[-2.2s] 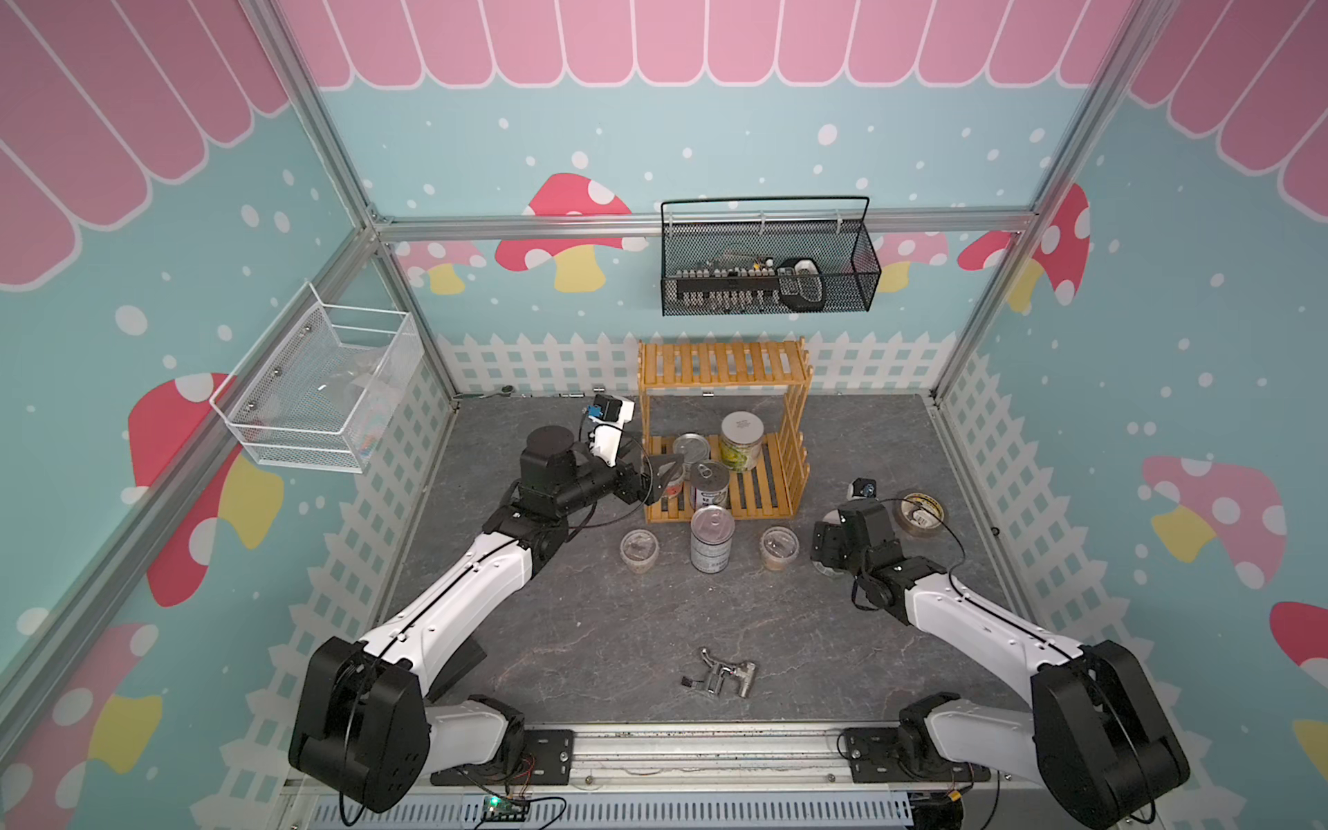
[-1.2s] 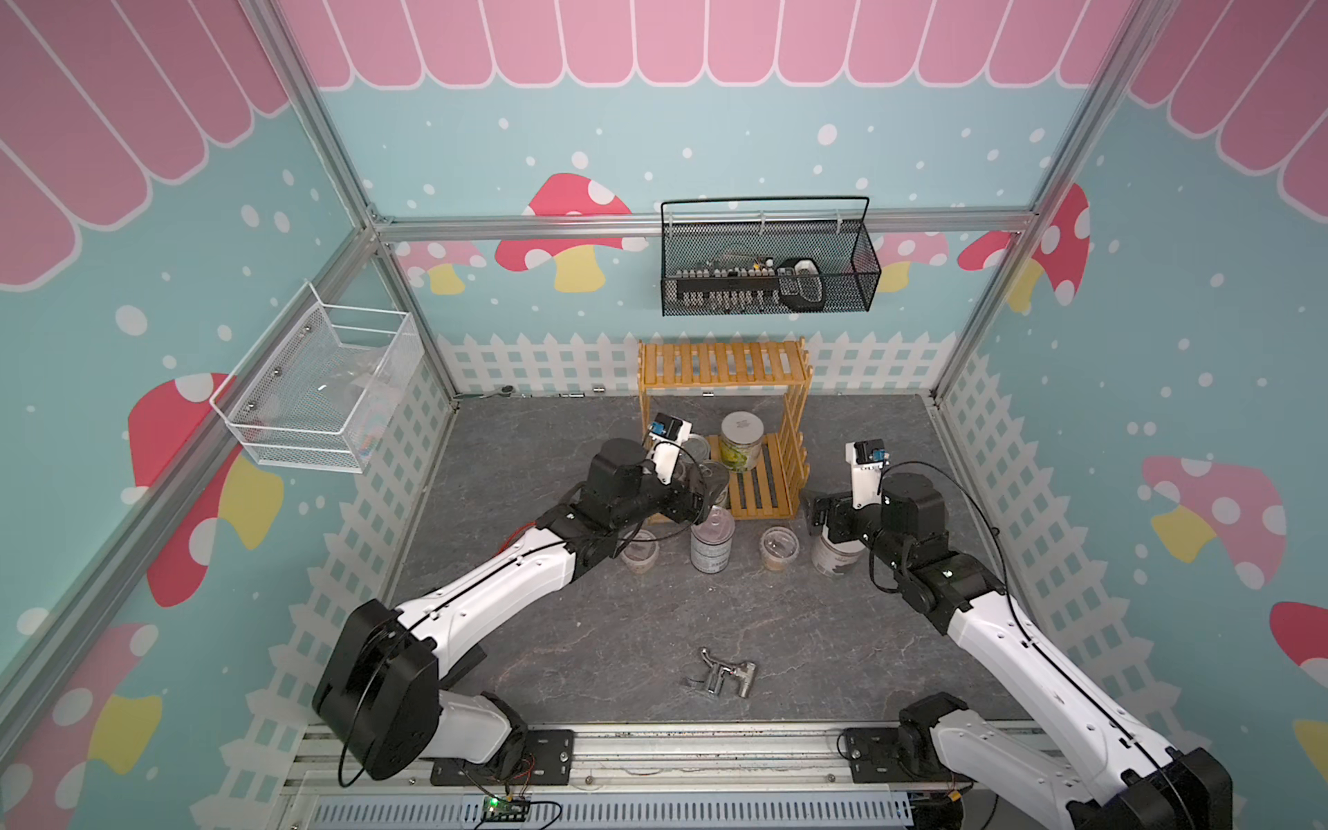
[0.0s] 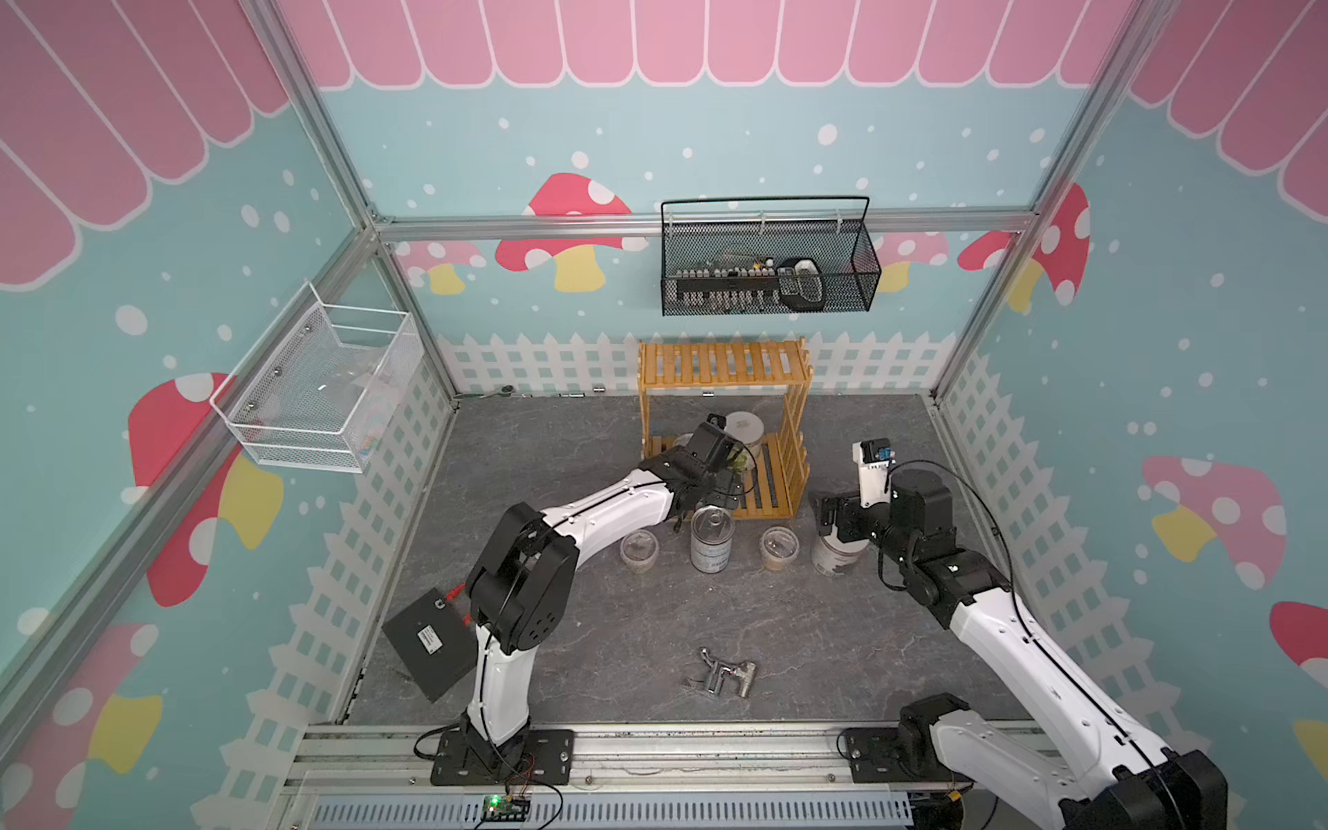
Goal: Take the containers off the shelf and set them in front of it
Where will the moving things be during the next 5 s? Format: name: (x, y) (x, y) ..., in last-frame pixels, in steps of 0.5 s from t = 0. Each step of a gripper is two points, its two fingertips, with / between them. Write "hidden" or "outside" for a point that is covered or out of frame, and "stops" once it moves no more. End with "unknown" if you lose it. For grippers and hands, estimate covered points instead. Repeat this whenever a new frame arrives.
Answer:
pull-tab tin can with dark label: (710, 486) (710, 486) (710, 486) (711, 473) (697, 507) (672, 584) (641, 617) (641, 609) stops
robot's left gripper: (687, 470)/(734, 483) (692, 471)/(735, 484) (696, 471)/(731, 483) (700, 450)/(736, 463) (670, 463)/(710, 481) (634, 574)/(677, 590) (613, 598)/(655, 607) (617, 599)/(659, 606) (616, 596)/(664, 604) (621, 569)/(678, 580) (650, 509)/(706, 524)
robot's right gripper: (810, 493)/(863, 485) (808, 494)/(860, 485) (808, 492)/(860, 484) (807, 493)/(858, 484) (804, 491)/(855, 481) (798, 491)/(847, 479) (796, 492)/(845, 480) (798, 491)/(846, 477) (798, 490)/(846, 477) (791, 494)/(836, 479) (784, 496)/(827, 479)

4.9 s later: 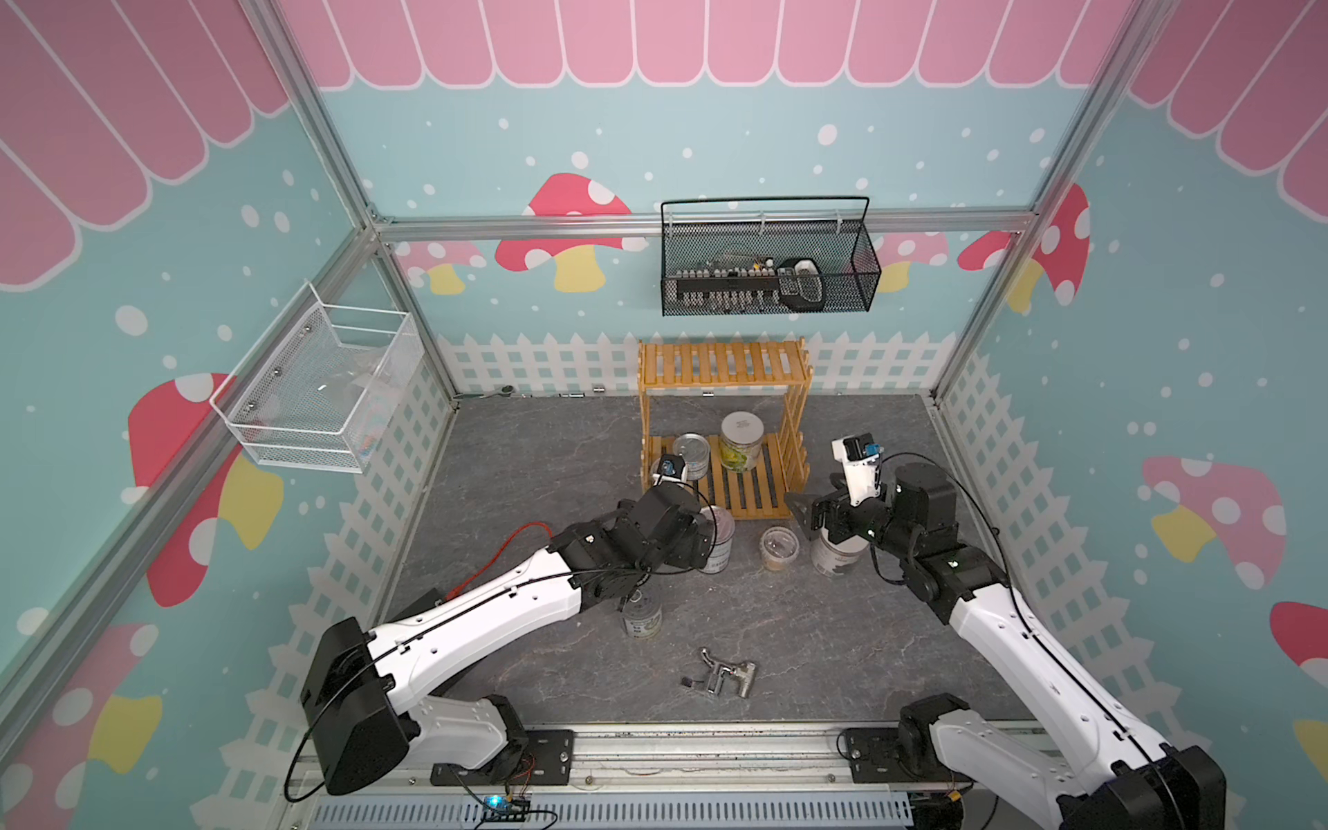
small clear plastic tub: (666, 475) (666, 475) (666, 475) (666, 475) (666, 475) (666, 475) (667, 476) (674, 481) (704, 483) (713, 562) (720, 601)
robot's left gripper: (648, 512)/(706, 527) (622, 488)/(676, 499) (590, 485)/(643, 490) stops
robot's right gripper: (786, 496)/(830, 478) (736, 501)/(775, 478) (677, 483)/(712, 458) (659, 488)/(689, 467) (655, 485)/(687, 465) (652, 481)/(682, 463) (652, 482)/(678, 466) (662, 486)/(688, 470) (680, 474)/(706, 454) (696, 573)/(718, 542) (708, 614)/(730, 587)

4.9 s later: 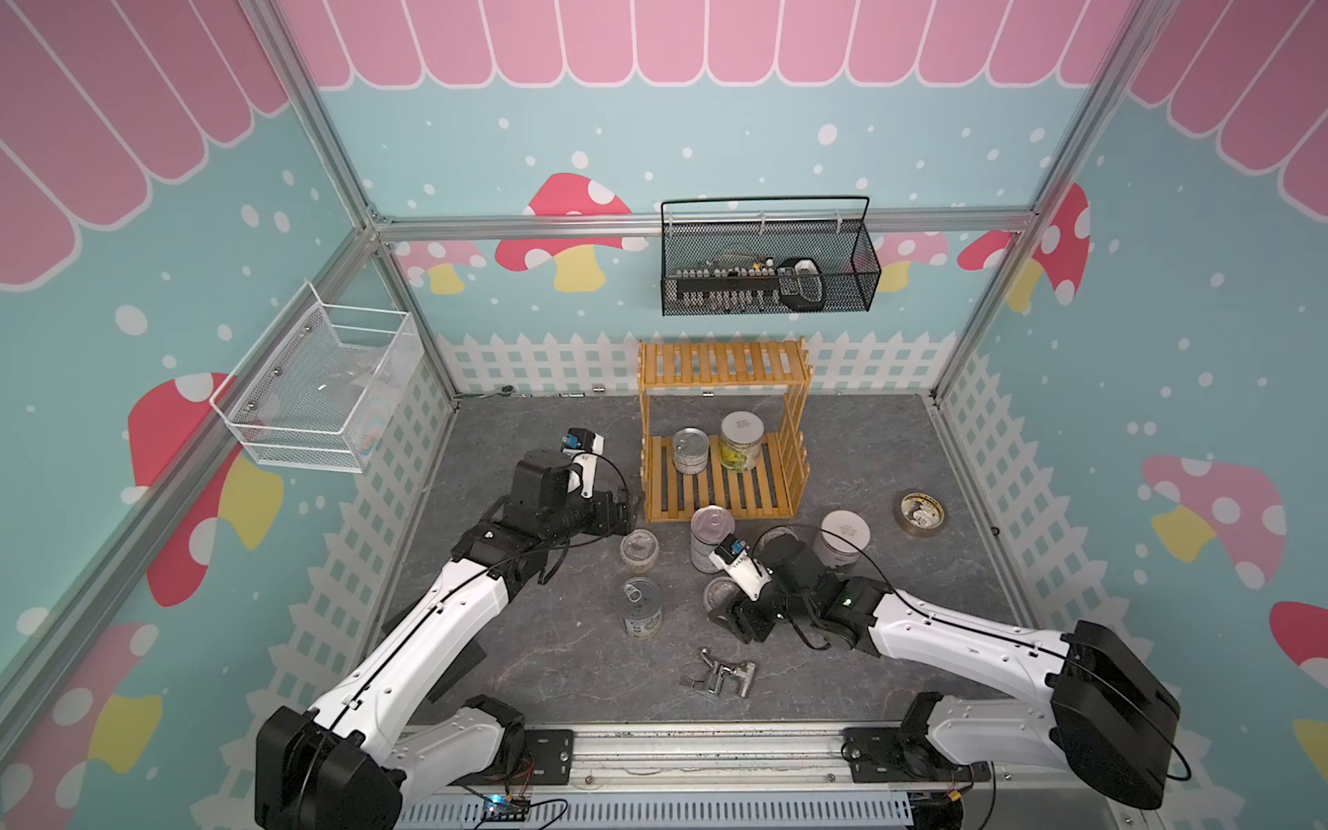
robot's right gripper: (711, 615)/(733, 587) (704, 618)/(726, 593) (701, 621)/(728, 591) (705, 624)/(736, 589) (703, 554)/(740, 519) (690, 491)/(730, 468) (679, 478)/(718, 461) (667, 460)/(707, 448) (665, 448)/(705, 438) (667, 444)/(700, 437) (674, 462)/(705, 451)

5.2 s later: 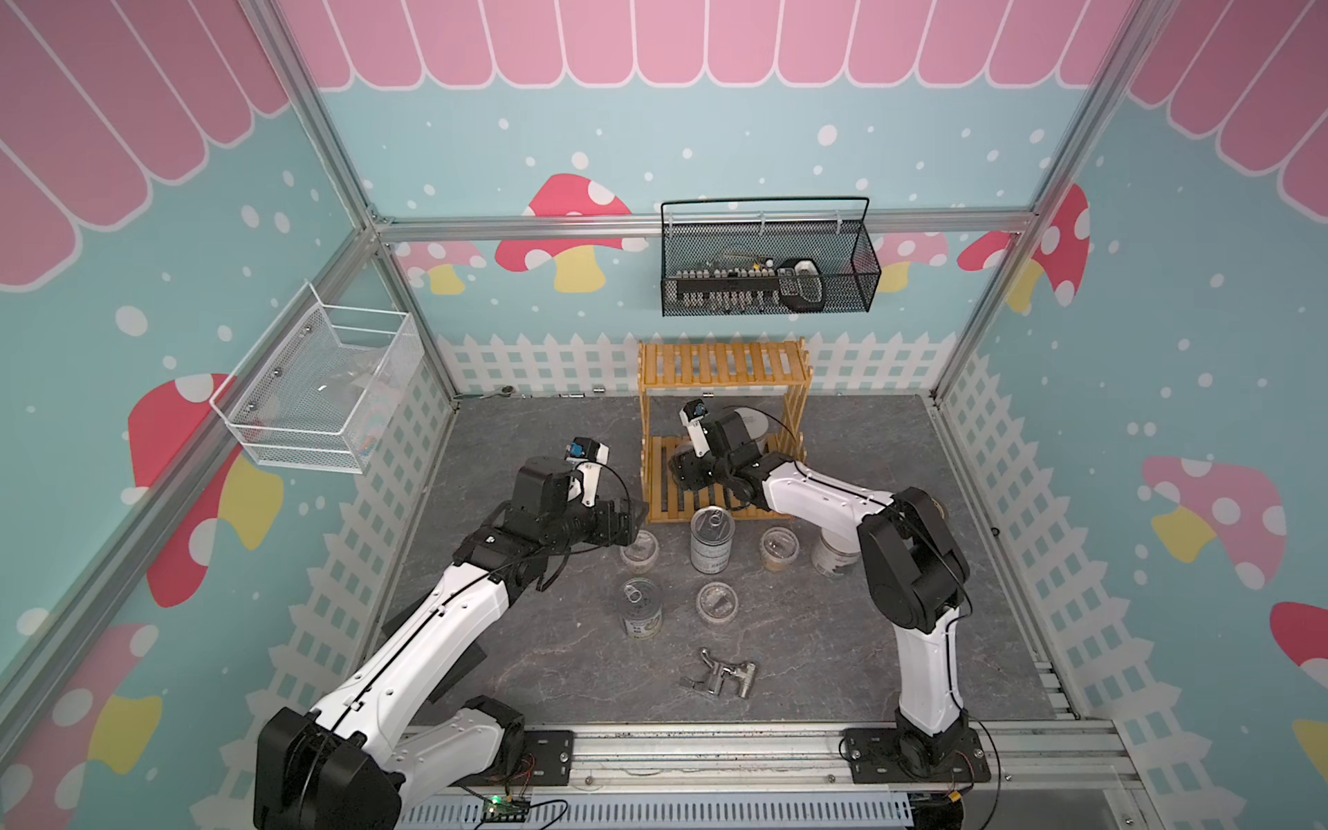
silver metal can: (691, 467) (708, 491) (771, 563) (793, 607) stops
robot's left gripper: (599, 499)/(646, 507) (599, 499)/(647, 507) (608, 498)/(654, 508) (631, 502)/(676, 515) stops
robot's right gripper: (672, 463)/(704, 451) (682, 482)/(715, 462) (748, 561)/(785, 541) (774, 608)/(812, 597) (768, 609)/(806, 599) (762, 609)/(810, 596) (749, 510)/(801, 499) (719, 471)/(766, 465) (720, 452)/(766, 451) (721, 428)/(766, 429) (720, 424)/(760, 424)

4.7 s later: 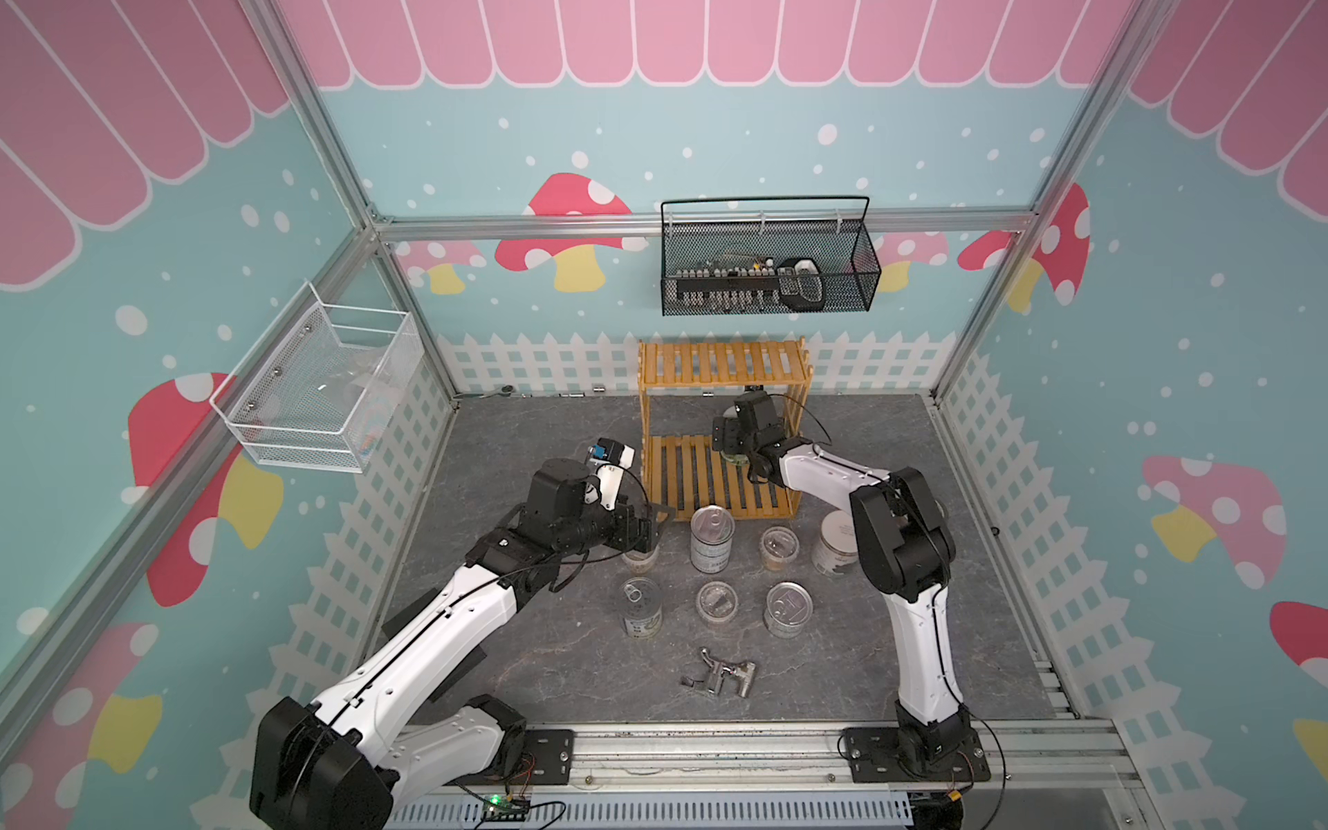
green-labelled jar with white lid: (739, 434) (739, 440) (744, 455) (766, 476) (833, 539) (865, 614) (858, 606) stops
robot's left gripper: (627, 501)/(673, 514) (627, 502)/(672, 514) (628, 503)/(673, 516) (629, 504)/(674, 517) (640, 503)/(684, 518) (644, 500)/(687, 516) (645, 500)/(688, 515) (644, 502)/(687, 518) (642, 507)/(685, 522) (619, 494)/(664, 507) (525, 472)/(576, 462)
robot's right gripper: (719, 424)/(763, 425) (719, 432)/(758, 430) (720, 457)/(761, 447) (741, 479)/(785, 463) (811, 534)/(864, 529) (846, 593)/(900, 607) (836, 591)/(886, 608) (830, 583)/(882, 600) (829, 585)/(886, 600) (838, 539)/(899, 555) (893, 465)/(952, 483)

